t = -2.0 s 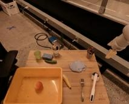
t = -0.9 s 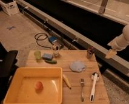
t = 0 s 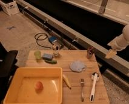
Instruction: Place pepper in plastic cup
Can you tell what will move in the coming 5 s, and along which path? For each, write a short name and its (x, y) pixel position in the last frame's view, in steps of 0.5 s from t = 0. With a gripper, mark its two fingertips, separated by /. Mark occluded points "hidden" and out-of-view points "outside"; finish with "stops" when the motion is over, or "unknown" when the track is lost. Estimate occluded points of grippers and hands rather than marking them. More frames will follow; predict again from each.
robot's right gripper: (107, 57)/(109, 45) (103, 56)/(104, 44) (90, 54)/(89, 41) (77, 54)/(74, 42) (77, 55)/(75, 43) (74, 55)/(71, 43) (65, 57)/(61, 45) (58, 58)/(53, 47) (55, 60)/(49, 49) (53, 63)/(47, 52) (53, 63)/(47, 52)

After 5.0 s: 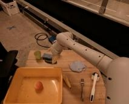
robot's right gripper: (53, 63)/(47, 52) (53, 62)/(47, 52) (51, 64)/(45, 54) (49, 67)/(43, 58) (49, 67)/(43, 57) (51, 67)/(46, 58) (52, 68)/(48, 59) (53, 69)/(49, 60) (53, 68)/(50, 60) (53, 69)/(49, 61) (52, 67)/(50, 63)

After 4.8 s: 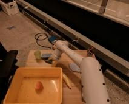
green pepper: (51, 62) (50, 64) (50, 65) (50, 65) (50, 65) (50, 65) (50, 63) (48, 58) (45, 54) (42, 51) (38, 51)
robot's right gripper: (52, 68)/(50, 62) (52, 66)/(51, 64) (52, 66)/(51, 64) (52, 66)/(51, 64) (52, 66)/(51, 64) (52, 66)/(51, 64) (52, 65)/(51, 62) (50, 61)/(49, 58) (48, 56)/(46, 53) (45, 52)/(43, 50) (39, 52)/(38, 49)

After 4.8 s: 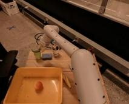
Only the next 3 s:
green pepper: (38, 51) (38, 51) (37, 51) (36, 51) (35, 52) (35, 52) (36, 51)
robot's right gripper: (41, 52)/(39, 49) (40, 52)/(38, 49) (41, 52)/(39, 49) (39, 53)/(38, 50) (39, 54)/(37, 51) (40, 56)/(35, 49) (40, 57)/(35, 48)

